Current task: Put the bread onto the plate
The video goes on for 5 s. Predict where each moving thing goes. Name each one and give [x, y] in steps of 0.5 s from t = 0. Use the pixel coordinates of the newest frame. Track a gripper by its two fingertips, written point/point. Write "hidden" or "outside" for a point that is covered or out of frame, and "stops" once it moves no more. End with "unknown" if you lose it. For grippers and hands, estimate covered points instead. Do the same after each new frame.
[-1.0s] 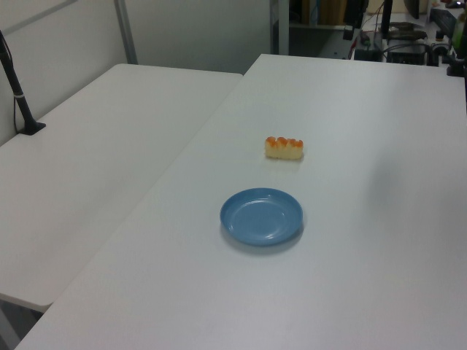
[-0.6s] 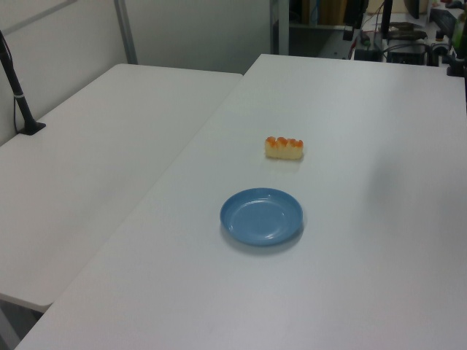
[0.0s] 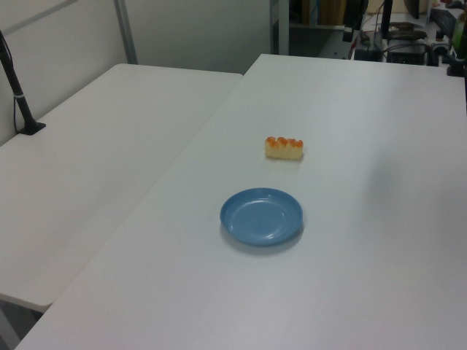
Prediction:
orange-topped bread: [284, 148] [284, 148] [284, 148] [284, 148] [284, 148] [284, 148] [284, 148] [283, 148] [283, 147] [286, 149] [286, 179]
gripper: [356, 31]/[348, 42] [356, 31]/[347, 42] [354, 31]/[349, 43] [354, 34]/[349, 46] [335, 59]/[330, 72] [305, 101]/[295, 115] [295, 129]/[283, 145] [292, 141]/[283, 156] [286, 149]/[283, 155] [292, 151]/[287, 157] [294, 180]/[287, 186]

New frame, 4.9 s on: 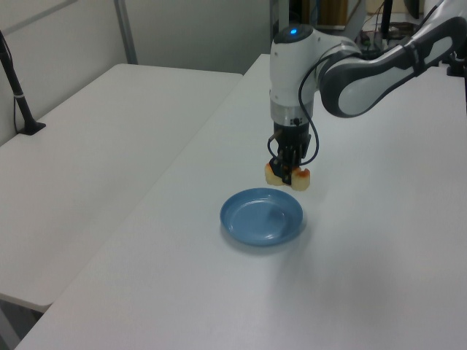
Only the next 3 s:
orange-topped bread: [287, 176] [280, 195] [273, 206] [269, 212] stops
gripper: [294, 177]/[287, 183] [286, 196]/[279, 203] [280, 208]/[273, 215] [279, 202]/[262, 221] [281, 164]/[258, 183] [328, 73]/[307, 90] [353, 34]/[339, 48]

